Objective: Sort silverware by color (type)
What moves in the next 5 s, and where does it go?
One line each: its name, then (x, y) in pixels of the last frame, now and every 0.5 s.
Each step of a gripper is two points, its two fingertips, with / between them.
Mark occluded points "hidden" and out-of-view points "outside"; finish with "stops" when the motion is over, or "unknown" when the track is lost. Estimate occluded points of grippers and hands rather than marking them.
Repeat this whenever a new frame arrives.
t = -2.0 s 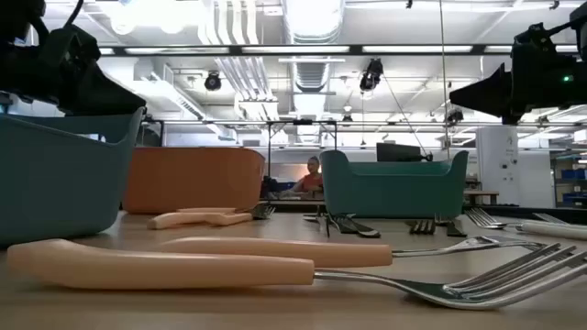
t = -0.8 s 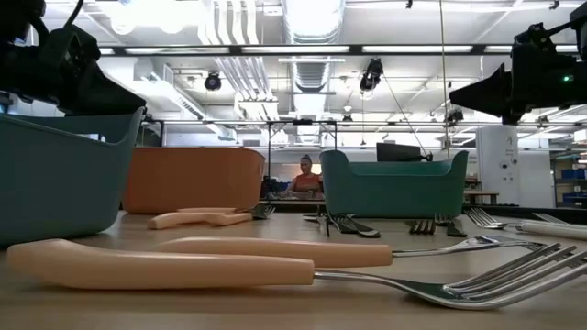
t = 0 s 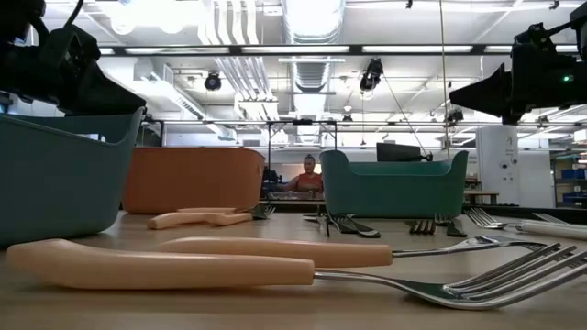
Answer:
robot's left gripper: (147, 113)/(146, 108) (147, 113)/(146, 108) (147, 112)/(147, 106) (146, 5)/outside outside (207, 46)/(212, 42) (203, 64)/(207, 63) (204, 14)/(208, 8) (203, 9)/(206, 4) (211, 9)/(215, 4) outside
robot's right gripper: (446, 112)/(447, 114) (446, 112)/(447, 114) (445, 97)/(446, 103) (439, 68)/(441, 76) (448, 77)/(453, 82) (427, 56)/(433, 62) (382, 31)/(387, 39) (362, 75)/(370, 82) (528, 141)/(533, 142) (519, 161)/(529, 163) (523, 170)/(540, 171)

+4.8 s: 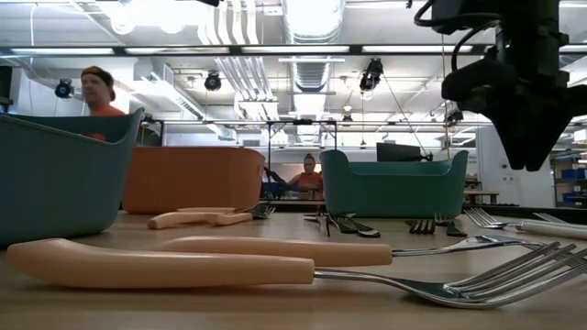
white-handled fork: (532, 226) (532, 226) (532, 226) (532, 226) (532, 226) (526, 226) (459, 139) (396, 94) (355, 95) (374, 150) hidden
robot's left gripper: (220, 4)/(224, 0) outside outside outside outside outside outside outside outside stops
robot's right gripper: (523, 166)/(535, 167) (512, 177)/(540, 178) (509, 223)/(531, 217) (510, 232)/(531, 229) (523, 233)/(534, 231) (527, 230)/(528, 230) (470, 158)/(471, 158) (366, 64)/(367, 65) (347, 90)/(348, 91) (365, 151)/(365, 150) (384, 180)/(384, 179)

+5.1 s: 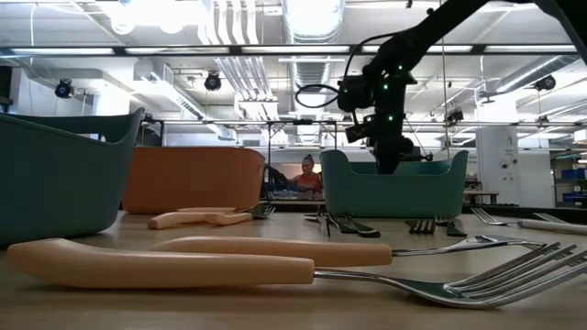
robot's left gripper: outside outside outside outside (229, 11)/(235, 3) (219, 113)/(228, 108) (208, 166)/(215, 165) (217, 176)/(224, 176) (219, 176)/(226, 176) (217, 174)/(230, 176) (215, 191)/(228, 193)
robot's right gripper: (384, 184)/(384, 184) (386, 191)/(386, 191) (386, 191)/(386, 191) (384, 190)/(383, 189) (376, 126)/(377, 127) (375, 67)/(377, 69) (373, 65)/(375, 67) (373, 64)/(375, 66) (363, 37)/(365, 40) (372, 36)/(373, 40) (372, 33)/(373, 37)

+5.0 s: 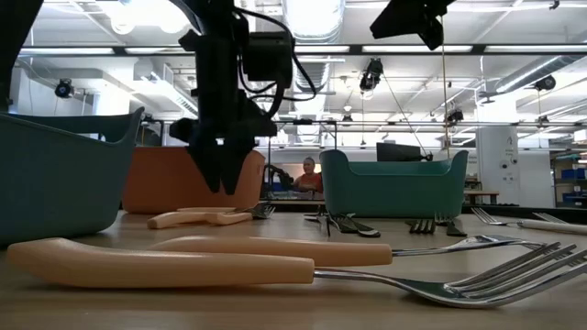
peach-handled fork: (224, 212) (224, 212) (224, 212) (222, 212) (220, 211) (218, 211) (216, 210) (209, 158) (157, 49) (61, 11) (14, 38)
peach-handled fork: (202, 218) (202, 218) (202, 218) (196, 218) (192, 218) (188, 218) stops
robot's left gripper: (215, 191)/(228, 193) (212, 203)/(225, 206) (213, 208)/(224, 211) (210, 214)/(216, 216) (213, 211)/(215, 212) (209, 217)/(216, 219) (209, 213)/(210, 213) (200, 165)/(201, 165) (137, 46)/(139, 44) outside outside

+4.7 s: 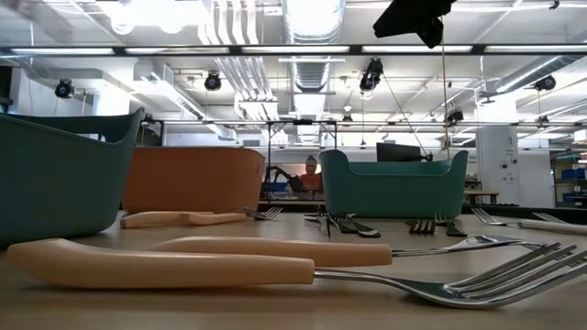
peach-handled fork: (18, 5) (11, 61) (5, 116) hidden hidden hidden hidden hidden hidden hidden hidden
robot's left gripper: outside outside outside outside outside outside outside outside outside (157, 10)/(159, 7) outside
robot's right gripper: (375, 32)/(376, 36) (375, 32)/(376, 36) (375, 32)/(376, 37) (375, 32)/(376, 37) (375, 33)/(376, 37) (375, 33)/(376, 37) (375, 33)/(376, 37) (375, 32)/(376, 37) (365, 16)/(367, 22) (351, 45)/(354, 50) (353, 100)/(359, 103)

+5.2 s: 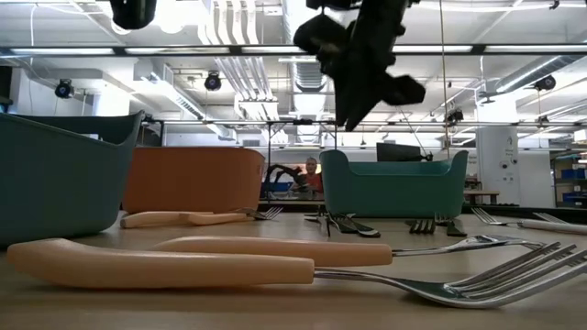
black fork: (354, 225) (354, 225) (354, 225) (354, 225) (364, 225) (374, 225) (379, 225) stops
black fork: (338, 224) (338, 224) (338, 224) (338, 224) (344, 223) (349, 222) stops
robot's right gripper: (345, 128)/(351, 130) (319, 170)/(331, 174) (315, 200)/(334, 204) (310, 218)/(328, 220) (316, 222)/(321, 223) (313, 213)/(313, 213) (295, 42)/(295, 42) outside outside outside outside

